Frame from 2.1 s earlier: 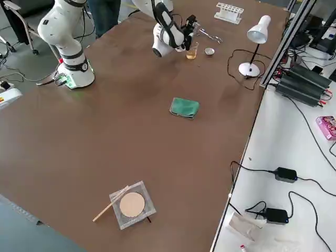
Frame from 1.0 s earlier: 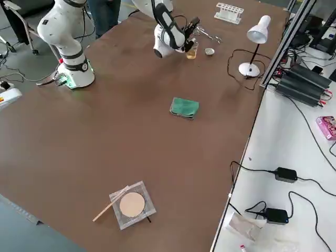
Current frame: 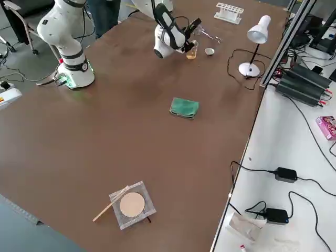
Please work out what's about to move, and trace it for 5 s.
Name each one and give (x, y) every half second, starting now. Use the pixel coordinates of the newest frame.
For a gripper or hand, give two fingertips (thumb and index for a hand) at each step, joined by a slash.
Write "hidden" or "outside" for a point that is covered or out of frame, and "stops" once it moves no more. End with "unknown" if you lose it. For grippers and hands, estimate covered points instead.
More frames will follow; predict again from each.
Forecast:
clear glass beaker: (196, 33) (195, 31) (194, 31) (193, 33) (191, 34) (186, 41) (173, 54) (159, 69) (145, 84) (142, 90) (142, 94)
robot's right gripper: (198, 23)/(201, 20) (197, 24)/(198, 20) (197, 26)/(197, 20) (195, 28)/(193, 22) (194, 29)/(191, 24) (189, 40)/(185, 36) (176, 54)/(171, 51) (160, 69)/(155, 66) (147, 84)/(141, 81) (147, 89)/(141, 87) (146, 93)/(140, 91)

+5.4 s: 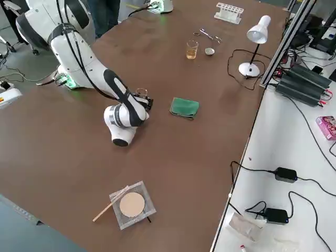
robot's right gripper: (147, 95)/(140, 93) (149, 98)/(143, 96) (150, 98)/(143, 96) (151, 98)/(142, 96) (152, 99)/(141, 96) (153, 100)/(139, 96) (153, 99)/(138, 95) (154, 101)/(139, 98) (154, 102)/(138, 98) (153, 100)/(137, 95) (154, 98)/(138, 91)

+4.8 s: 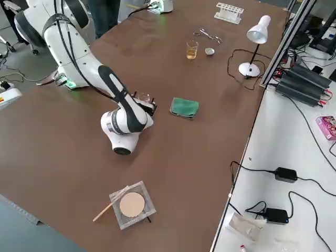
robot's right gripper: (153, 99)/(137, 93) (158, 94)/(143, 85) (161, 88)/(148, 76) (160, 83)/(151, 67) (163, 79)/(156, 60) (168, 73)/(164, 53) (169, 68)/(169, 48) (170, 63)/(173, 44) (172, 54)/(179, 37) (170, 45)/(179, 30) (161, 41)/(174, 29)

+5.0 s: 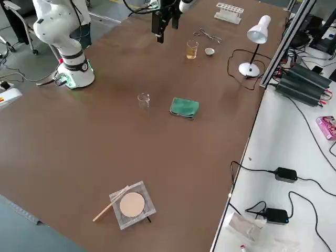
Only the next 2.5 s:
human hand on the left: outside outside outside (44, 4)/(49, 7) (40, 6)/(45, 8) (35, 7)/(41, 10)
robot's right gripper: (161, 41)/(174, 29) (157, 37)/(171, 25) (160, 41)/(173, 29) (159, 46)/(172, 34) (149, 36)/(163, 24) (148, 34)/(162, 23)

